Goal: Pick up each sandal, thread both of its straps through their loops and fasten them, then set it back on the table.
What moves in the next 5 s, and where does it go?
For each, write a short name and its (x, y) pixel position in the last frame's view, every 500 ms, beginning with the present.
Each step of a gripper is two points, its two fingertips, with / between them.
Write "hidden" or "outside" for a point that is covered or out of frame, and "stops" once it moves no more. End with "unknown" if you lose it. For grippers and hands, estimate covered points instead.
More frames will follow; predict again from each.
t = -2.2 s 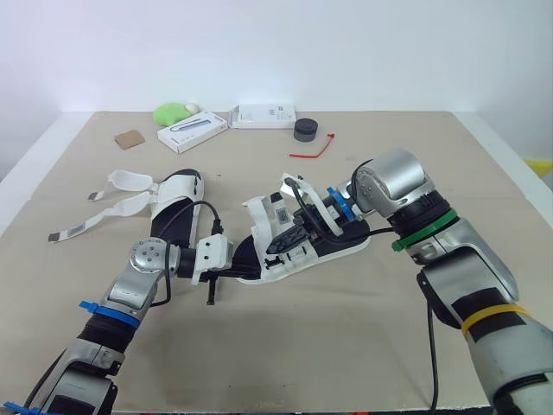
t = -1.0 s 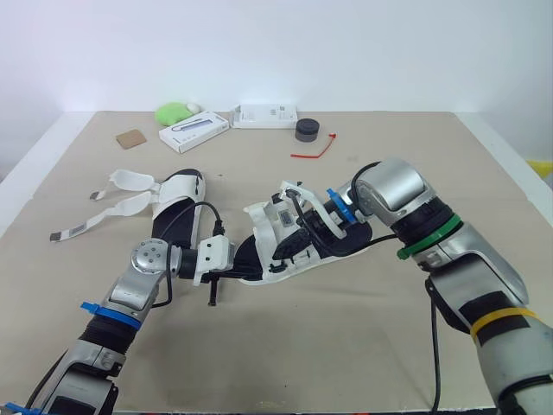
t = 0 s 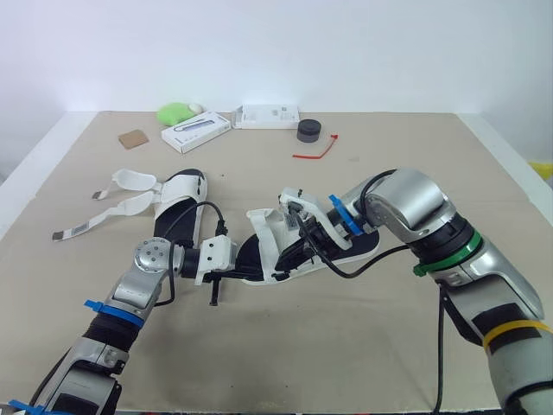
black and white strap sandal: (302, 246) (299, 245) (297, 245) stops
right gripper: (275, 270)/(276, 266) (290, 286)/(295, 259) (285, 292)/(293, 269) (274, 290)/(284, 275) (272, 287)/(279, 276) (268, 281)/(273, 273) (273, 280)/(277, 272) (283, 280)/(288, 273) (269, 262)/(273, 256) (251, 239)/(255, 235) (258, 246)/(261, 241)

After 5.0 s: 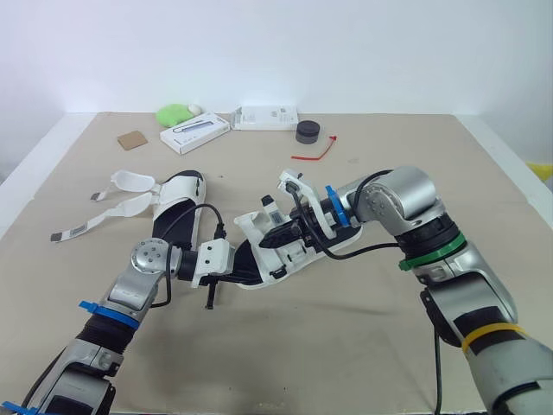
black and white strap sandal: (295, 243) (295, 243) (295, 243) (295, 243) (295, 243) (295, 243) (297, 243) (298, 245) (301, 249) stops
right gripper: (258, 246)/(261, 241) (255, 243)/(258, 239) (254, 244)/(257, 240) (254, 245)/(257, 240) (256, 248)/(260, 243) (259, 253)/(262, 248) (263, 259)/(266, 251) (275, 271)/(280, 253) (298, 284)/(301, 252) (290, 283)/(294, 253) (286, 300)/(293, 269)

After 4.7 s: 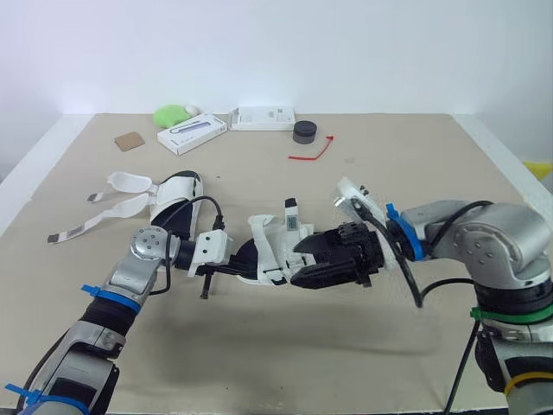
black and white strap sandal: (302, 252) (302, 251) (299, 248) (297, 246) (292, 243) (290, 241) (288, 240) (288, 241) (290, 243) (293, 247) (296, 250)
right gripper: (289, 281)/(292, 250) (284, 312)/(293, 282) (279, 305)/(289, 276) (274, 299)/(285, 269) (269, 294)/(281, 265) (267, 297)/(280, 269) (271, 289)/(278, 274) (284, 296)/(284, 291) (297, 318)/(294, 307) (298, 318)/(290, 292) (299, 317)/(285, 278)

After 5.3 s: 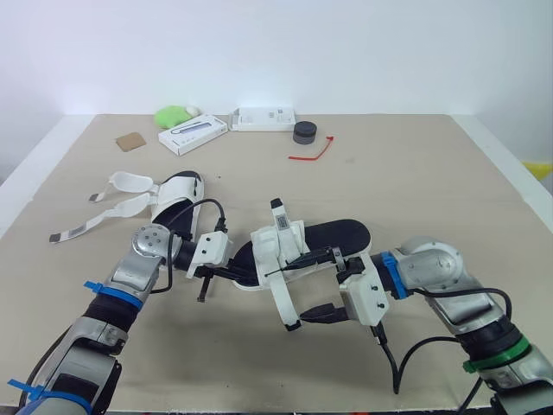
right gripper: (299, 317)/(282, 269) (290, 298)/(275, 273) (281, 296)/(267, 275) (272, 290)/(262, 274) (265, 272)/(261, 262) (257, 254)/(260, 250) (256, 246)/(265, 229) (249, 237)/(257, 217) (245, 234)/(245, 222) (267, 239)/(267, 224) (300, 239)/(303, 210)

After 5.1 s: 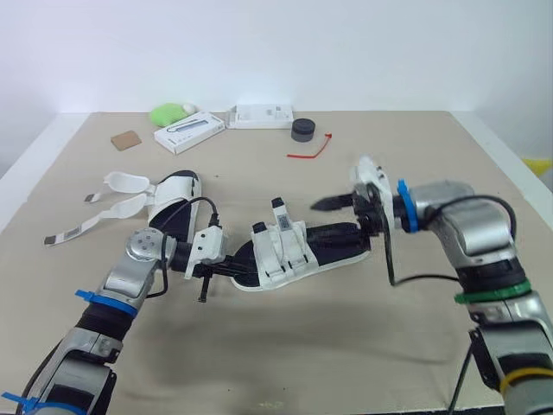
black and white strap sandal: (297, 250) (289, 253) (282, 256) (317, 226) (365, 205) (394, 207) stops
black and white strap sandal: (172, 215) (169, 216) (166, 216) (169, 216) (167, 216) (160, 218) stops
left gripper: (257, 274)/(256, 269) (257, 276)/(250, 254) (257, 278)/(245, 239) (260, 274)/(247, 232) (264, 268)/(251, 227) (266, 264)/(251, 224) (264, 262)/(247, 223) (261, 259)/(243, 222) (243, 243)/(204, 218) (218, 220)/(155, 211) (211, 210)/(164, 203)
right gripper: (307, 239)/(310, 207) (299, 237)/(300, 217) (291, 234)/(291, 226) (341, 220)/(342, 214) (391, 208)/(396, 201) (391, 211)/(397, 198) (347, 223)/(350, 197) (302, 235)/(303, 197) (280, 242)/(278, 198) (275, 244)/(270, 201) (275, 243)/(271, 201)

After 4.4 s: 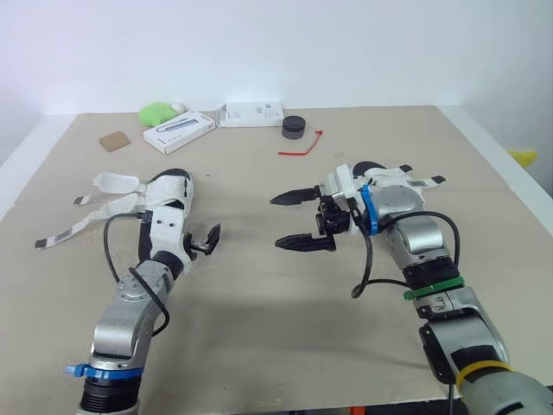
black and white strap sandal: (162, 216) (162, 216) (162, 215) (167, 217) (201, 242) (239, 273) (244, 271) (246, 274) stops
left gripper: (219, 222)/(154, 213) (212, 212)/(162, 205) (205, 202)/(170, 197) (203, 200)/(183, 195) (226, 243)/(217, 231) (257, 298)/(254, 278) (264, 296)/(260, 278) (266, 299)/(262, 279) (257, 314)/(251, 279) (241, 321)/(234, 269) (237, 292)/(232, 247)
right gripper: (275, 244)/(270, 201) (275, 243)/(271, 201) (275, 243)/(272, 201) (276, 239)/(273, 197) (280, 237)/(276, 195) (284, 244)/(279, 199) (285, 246)/(281, 202) (283, 246)/(280, 202) (282, 245)/(279, 202) (291, 250)/(290, 220) (306, 266)/(306, 260)

